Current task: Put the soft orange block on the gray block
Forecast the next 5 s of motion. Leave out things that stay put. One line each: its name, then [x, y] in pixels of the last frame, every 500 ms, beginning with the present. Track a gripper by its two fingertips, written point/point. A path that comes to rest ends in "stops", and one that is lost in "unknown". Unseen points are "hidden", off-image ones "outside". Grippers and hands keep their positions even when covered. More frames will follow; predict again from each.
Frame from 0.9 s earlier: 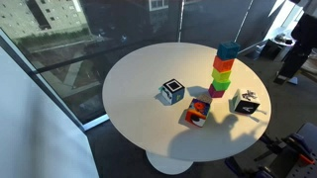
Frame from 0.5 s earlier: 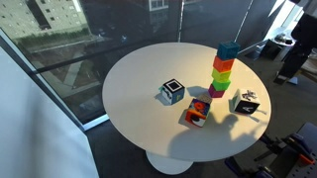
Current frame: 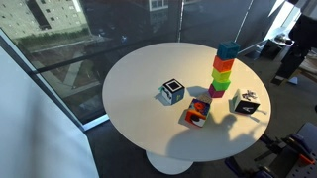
gripper: [286, 67]/[276, 83] [269, 74]/[260, 89] [249, 82]/[241, 95] [243, 82]/[236, 96] [242, 85]/[234, 98] [229, 93]/[222, 108] [218, 98]/[210, 113] [209, 98]/[201, 113] [204, 99]/[196, 113] [203, 100]/[195, 114] [201, 103]/[195, 113]

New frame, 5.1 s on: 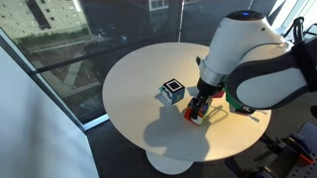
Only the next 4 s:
soft orange patterned block: [197, 111] [199, 107] [200, 99] [204, 94] [208, 91] [207, 94] stops
gripper: [200, 103]/[195, 111] [202, 100]/[198, 105] [203, 91]/[199, 96] [208, 86]/[203, 90] [212, 83]/[206, 88] [217, 79]/[204, 89] [226, 77]/[213, 89] [244, 74]/[230, 86] [249, 70]/[235, 81]

